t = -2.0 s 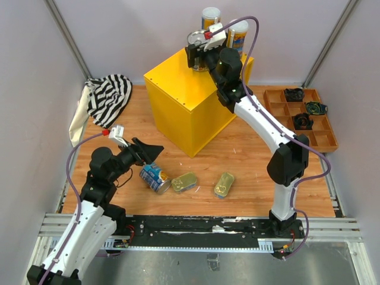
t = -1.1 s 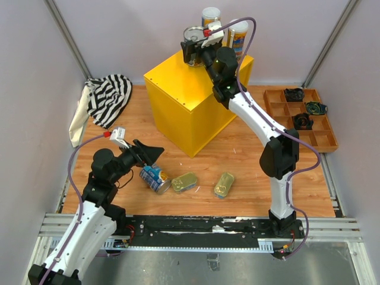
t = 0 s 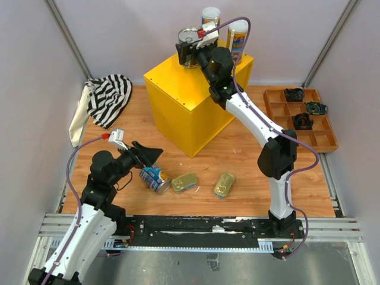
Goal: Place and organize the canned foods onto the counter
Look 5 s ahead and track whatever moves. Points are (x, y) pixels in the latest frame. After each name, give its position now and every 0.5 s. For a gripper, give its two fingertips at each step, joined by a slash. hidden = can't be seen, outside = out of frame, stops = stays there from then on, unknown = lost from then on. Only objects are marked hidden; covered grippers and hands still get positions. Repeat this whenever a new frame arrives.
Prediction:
robot's left gripper: (151, 149)/(162, 149) (146, 152)/(157, 148) (145, 159)/(155, 151) (144, 162)/(155, 153) (143, 164)/(155, 155) (143, 168)/(154, 158) (144, 174)/(154, 162) (145, 178)/(154, 164) (146, 178)/(155, 163) (142, 183)/(152, 167) (139, 186)/(149, 169)
robot's right gripper: (177, 45)/(197, 38) (175, 48)/(195, 40) (176, 50)/(197, 41) (175, 50)/(197, 40) (177, 45)/(200, 36) (177, 48)/(201, 37) (189, 60)/(204, 54) (191, 65)/(200, 61) (191, 61)/(200, 58) (191, 71)/(209, 64) (194, 105)/(215, 98)

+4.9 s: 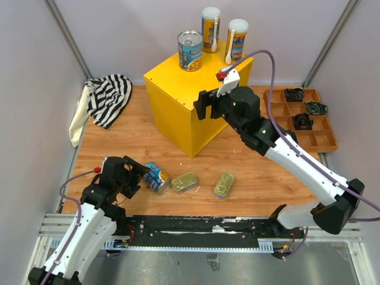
blue soup can: (156, 178) (156, 178) (156, 178) (156, 177) (158, 176) (159, 174) (157, 171) (157, 169) (160, 169) stops
robot's left gripper: (139, 186)/(149, 169) (140, 181)/(151, 165) (142, 180)/(153, 164) (142, 179)/(153, 163) (143, 180)/(155, 165) (150, 174)/(160, 162) (147, 171)/(157, 161) (143, 163)/(156, 158) (150, 162)/(165, 162) (148, 164)/(165, 164) (153, 167)/(169, 167)
robot's right gripper: (194, 102)/(215, 95) (204, 136)/(226, 129) (198, 151)/(219, 142) (167, 173)/(185, 157) (164, 176)/(182, 160) (169, 179)/(187, 162) (171, 178)/(188, 161) (171, 178)/(188, 160) (172, 179)/(190, 162) (176, 179)/(194, 162) (177, 180)/(195, 164)

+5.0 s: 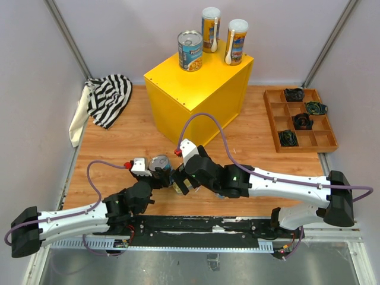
blue soup can: (161, 171) (165, 173) (167, 174) (169, 177) (172, 181) (173, 185) (174, 188) (176, 189) (175, 188) (172, 182) (171, 174)
flat gold tin: (185, 183) (186, 186) (187, 186) (189, 187) (191, 188) (193, 188) stops
robot's left gripper: (152, 167)/(169, 167) (155, 168)/(172, 169) (158, 172)/(177, 172) (158, 173)/(177, 175) (165, 177)/(183, 183) (166, 180)/(183, 189) (168, 181)/(184, 191) (169, 183)/(184, 195) (166, 181)/(181, 192) (164, 174)/(180, 183) (150, 167)/(167, 169)
robot's right gripper: (177, 180)/(195, 164) (177, 180)/(195, 164) (178, 181)/(196, 165) (178, 180)/(195, 164) (178, 180)/(195, 164) (178, 179)/(196, 163) (175, 185)/(192, 169) (174, 185)/(191, 173) (171, 178)/(189, 170) (175, 169)/(194, 162) (178, 170)/(197, 160)

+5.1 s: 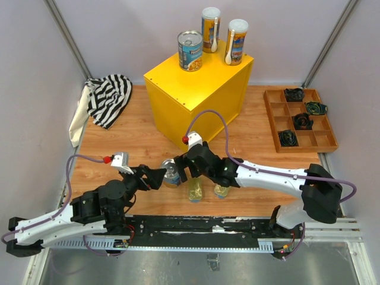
blue soup can: (171, 173) (172, 172) (170, 172) (167, 172) (163, 171) (161, 171) (158, 165) (157, 148) (167, 124) (186, 93) (200, 75)
robot's left gripper: (148, 167)/(165, 168) (140, 166)/(157, 160) (137, 168)/(152, 160) (133, 169)/(147, 160) (129, 171)/(143, 162) (125, 171)/(138, 161) (122, 167)/(135, 158) (122, 164)/(135, 154) (131, 157)/(147, 151) (139, 154)/(157, 151) (153, 156)/(173, 158)
robot's right gripper: (179, 171)/(197, 161) (173, 182)/(189, 167) (166, 184)/(180, 168) (159, 181)/(173, 165) (152, 177)/(166, 162) (150, 176)/(163, 162) (148, 174)/(160, 155) (145, 155)/(160, 135) (153, 130)/(170, 109) (172, 93)/(194, 75) (186, 74)/(207, 61)

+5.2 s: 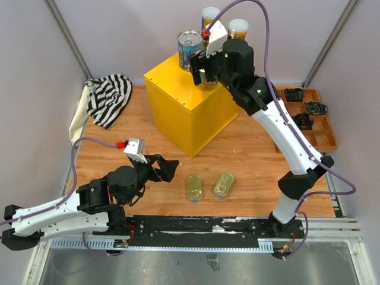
blue soup can: (204, 71) (210, 68) (216, 67) (216, 66) (216, 64) stops
robot's left gripper: (158, 156)/(178, 160) (166, 157)/(186, 164) (169, 160)/(189, 168) (171, 160)/(190, 168) (172, 161)/(191, 168) (172, 161)/(191, 169) (172, 161)/(191, 169) (171, 161)/(190, 169) (172, 165)/(190, 172) (175, 174)/(192, 181) (177, 184)/(194, 190)
robot's right gripper: (191, 67)/(213, 56) (198, 65)/(221, 56) (203, 64)/(226, 57) (204, 60)/(225, 54) (202, 59)/(224, 53) (200, 57)/(222, 51) (200, 57)/(221, 50) (201, 54)/(224, 47) (207, 58)/(232, 50) (208, 109)/(234, 99) (218, 138)/(243, 133)

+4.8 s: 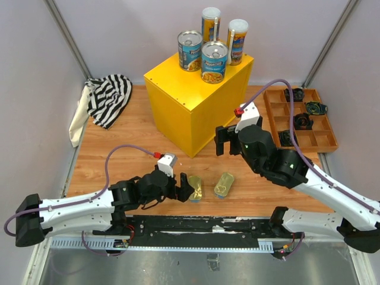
flat gold tin: (195, 188) (195, 188) (194, 188) (193, 186) (191, 185) (188, 183) (187, 182) (188, 182) (190, 183) (192, 180) (191, 165)
robot's left gripper: (176, 181)/(194, 188) (183, 187)/(200, 194) (184, 193)/(201, 200) (184, 190)/(202, 198) (178, 187)/(198, 193) (166, 189)/(184, 195) (170, 188)/(187, 198) (176, 183)/(194, 193) (185, 183)/(196, 191) (186, 184)/(196, 192) (185, 166)/(197, 175)
robot's right gripper: (215, 137)/(240, 130) (220, 142)/(245, 138) (220, 145)/(245, 141) (219, 146)/(244, 142) (219, 147)/(243, 142) (215, 145)/(240, 141) (212, 146)/(236, 141) (213, 145)/(238, 140) (213, 145)/(238, 140) (214, 145)/(238, 140) (221, 142)/(246, 139)

